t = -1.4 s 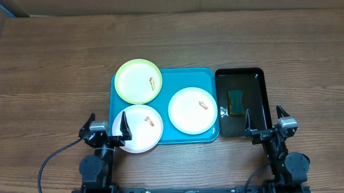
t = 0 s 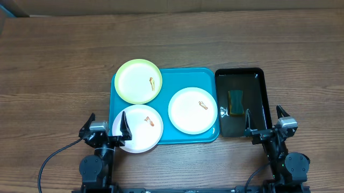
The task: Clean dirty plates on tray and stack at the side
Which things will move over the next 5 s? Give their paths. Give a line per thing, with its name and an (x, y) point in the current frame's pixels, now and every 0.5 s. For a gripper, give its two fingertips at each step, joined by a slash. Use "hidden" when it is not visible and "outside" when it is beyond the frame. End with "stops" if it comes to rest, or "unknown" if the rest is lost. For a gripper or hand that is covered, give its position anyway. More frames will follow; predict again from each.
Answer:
robot's left gripper: (94, 114)/(123, 113) (94, 114)/(123, 113) (94, 114)/(123, 113) (94, 114)/(123, 113) (94, 114)/(123, 113) (94, 114)/(123, 113) (91, 113)/(120, 111) (103, 110)/(133, 113) (117, 104)/(143, 99) (120, 103)/(147, 97) (125, 105)/(154, 102)

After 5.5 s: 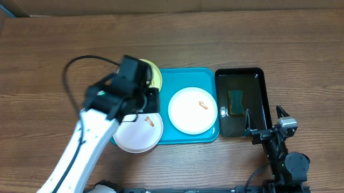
robot's left gripper: (146, 103)/(159, 102) (163, 106)/(174, 106) (166, 111)/(169, 111) (168, 110)/(169, 110) (169, 109)/(169, 109) (164, 104)/(166, 104) stops
robot's right gripper: (248, 110)/(277, 106) (248, 110)/(277, 106) (248, 110)/(276, 106) (248, 110)/(276, 106) (239, 118)/(263, 110) (249, 89)/(279, 89) (242, 94)/(258, 98) (229, 104)/(243, 107) (234, 109)/(239, 110) (236, 99)/(239, 100) (238, 105)/(238, 105)

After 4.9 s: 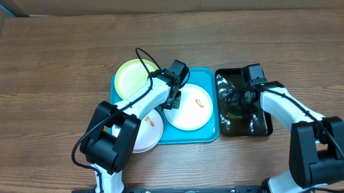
green and yellow sponge: (235, 106) (236, 105) (241, 104) (242, 100) (228, 95) (211, 97) (207, 101) (200, 103) (190, 108) (231, 92) (243, 105)
robot's right gripper: (236, 104)/(239, 105) (236, 103)/(236, 103) (239, 104)/(239, 104) (246, 102)/(247, 102) (218, 93)/(218, 93) (209, 93)/(209, 93) (207, 98)/(207, 98) (201, 99)/(201, 99) (187, 106)/(187, 106) (230, 91)/(230, 91) (242, 99)/(249, 101)

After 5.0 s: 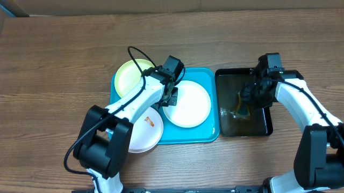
white plate: (187, 104) (181, 97) (193, 81) (212, 74) (230, 82) (230, 80) (230, 79) (230, 86) (184, 67) (112, 68) (78, 85)
robot's left gripper: (162, 100)/(163, 100) (157, 92)/(157, 92) (163, 78)/(163, 78) (191, 68)/(191, 68) (212, 69)/(212, 69) (223, 71)/(223, 71) (226, 70)/(226, 70) (224, 76)/(224, 76) (178, 63)/(178, 63) (72, 75)/(72, 75) (57, 102)/(57, 101)
robot's right gripper: (242, 99)/(249, 101) (240, 92)/(258, 96) (260, 77)/(283, 89) (269, 76)/(292, 90) stops

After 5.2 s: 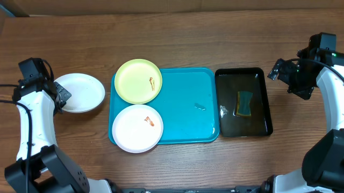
pale pink plate: (138, 128) (138, 128) (138, 128) (138, 128) (138, 128) (138, 128) (141, 128) (154, 129) (161, 125) (164, 123) (170, 118)
robot's left gripper: (55, 104)/(55, 104) (58, 114)/(69, 103) (80, 92)/(93, 84) (102, 127)/(117, 121) (101, 139)/(115, 131) (107, 143)/(120, 135) (115, 144)/(121, 140) (130, 140)/(131, 140) (145, 132)/(147, 132) (129, 127)/(138, 125) (135, 136)/(140, 135)

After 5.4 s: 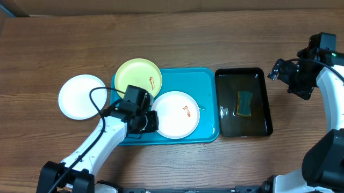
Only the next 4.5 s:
green and yellow sponge: (244, 103) (244, 103) (244, 103) (244, 103) (244, 104) (244, 105) (245, 106) (245, 108) (240, 109) (237, 109)
robot's left gripper: (154, 125)/(156, 125) (147, 123)/(157, 122) (147, 118)/(155, 118) (149, 115)/(154, 115) stops
robot's right gripper: (269, 76)/(292, 90) (269, 76)/(292, 90) (269, 76)/(292, 90) (264, 77)/(285, 92) (237, 100)/(257, 105) (236, 111)/(253, 116) (237, 117)/(251, 121) (234, 97)/(250, 101) (236, 105)/(242, 107) (237, 106)/(238, 106)

